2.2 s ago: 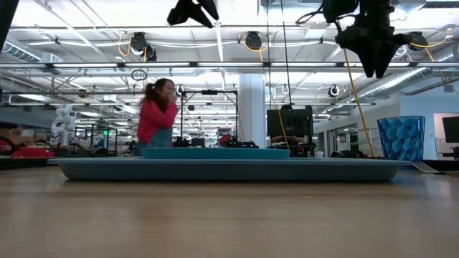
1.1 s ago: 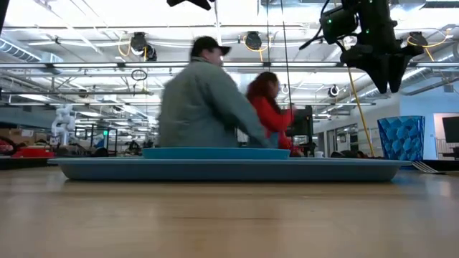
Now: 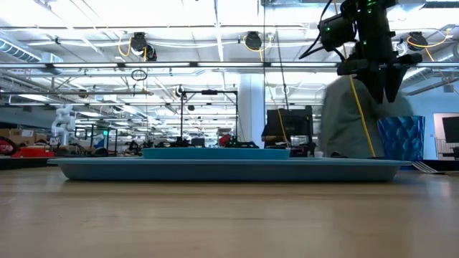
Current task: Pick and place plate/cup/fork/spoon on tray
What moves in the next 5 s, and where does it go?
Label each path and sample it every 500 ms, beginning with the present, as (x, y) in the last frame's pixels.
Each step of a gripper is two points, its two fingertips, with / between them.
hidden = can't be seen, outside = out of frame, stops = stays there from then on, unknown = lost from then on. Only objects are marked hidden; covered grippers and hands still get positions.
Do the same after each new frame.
blue faceted plastic cup: (402, 140) (402, 140) (402, 140) (402, 139) (402, 139) (395, 138) (359, 116) (314, 96) (272, 94) (240, 91) (239, 91)
robot's left gripper: outside outside outside outside outside outside outside (202, 2)/outside outside outside outside
robot's right gripper: (384, 100)/(393, 98) (379, 102)/(390, 100) (384, 117)/(395, 115) (383, 126)/(394, 123) (383, 125)/(388, 124) (379, 125)/(380, 125) (346, 100)/(346, 100) (303, 79)/(303, 79) (259, 75)/(259, 75) (231, 69)/(231, 69) (242, 63)/(242, 63)

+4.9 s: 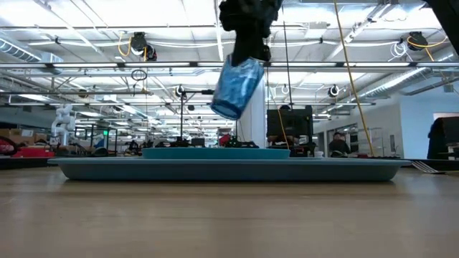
blue faceted plastic cup: (237, 87) (252, 113) (256, 125) stops
robot's left gripper: outside outside outside outside outside (206, 15)/(211, 7) (226, 49)/(234, 42) (231, 78)/(245, 70) (224, 92)/(241, 84) (227, 95)/(244, 87) (225, 107)/(242, 102)
robot's right gripper: (238, 63)/(238, 63) (252, 89)/(252, 89) (254, 107)/(254, 107) (246, 101)/(248, 105) (240, 67)/(243, 75) (282, 53)/(287, 58) (317, 58)/(323, 61) (323, 44)/(329, 47) (327, 41)/(334, 45) stops

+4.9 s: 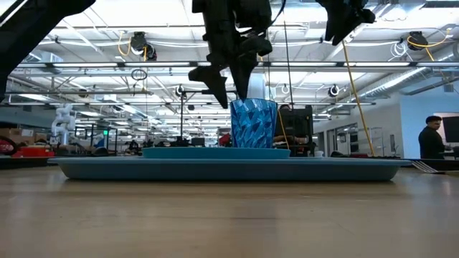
blue faceted plastic cup: (253, 127) (253, 127) (253, 127) (253, 127) (253, 127) (253, 127) (252, 127) (251, 128) (245, 128) (242, 119) (196, 99)
robot's left gripper: (226, 107)/(243, 101) (228, 107)/(239, 104) (229, 106)/(238, 104) (231, 106)/(235, 105) (230, 106)/(230, 106) (226, 104)/(226, 104) (221, 106)/(235, 102) (227, 107)/(246, 101) (218, 128)/(231, 125) (223, 121)/(224, 121) (183, 95)/(184, 95)

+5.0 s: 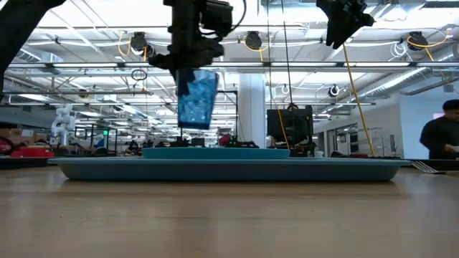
blue faceted plastic cup: (196, 99) (172, 102) (164, 126) (163, 133) stops
robot's left gripper: (183, 95)/(184, 95) (164, 98)/(164, 98) (156, 120)/(157, 120) (156, 132)/(157, 132) (152, 132)/(159, 132) (153, 99)/(161, 96) (181, 35)/(189, 25) outside outside outside outside
robot's right gripper: (328, 46)/(334, 48) (331, 47)/(338, 49) (334, 46)/(340, 49) (334, 46)/(340, 49) (333, 46)/(340, 49) (334, 46)/(341, 49) (382, 75)/(393, 76) (402, 118)/(419, 118) (434, 139)/(453, 138) (423, 140)/(442, 140) (384, 137)/(398, 142)

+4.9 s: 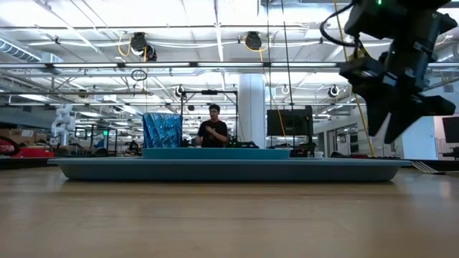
metal fork with beige handle: (439, 170) (439, 170) (439, 170) (437, 170) (434, 172) (434, 157) (392, 150) (343, 148) hidden hidden hidden
robot's right gripper: (372, 130)/(386, 136) outside (458, 157)/outside outside outside (452, 154)/(454, 154) (384, 119)/(386, 119) (328, 144)/(330, 144) (310, 155)/(312, 155) (307, 161)/(309, 162) (301, 160)/(308, 162)

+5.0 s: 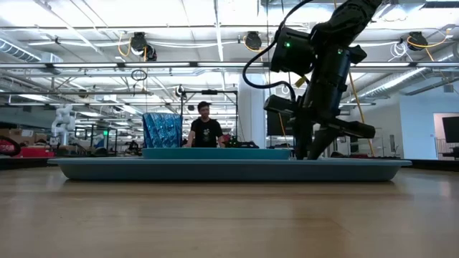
robot's right gripper: (301, 160)/(308, 162) (302, 160)/(313, 163) (304, 161)/(315, 164) (305, 160)/(316, 163) (300, 157)/(311, 161) (293, 127)/(303, 132) (371, 114)/(383, 116) (404, 97)/(417, 100) outside outside outside

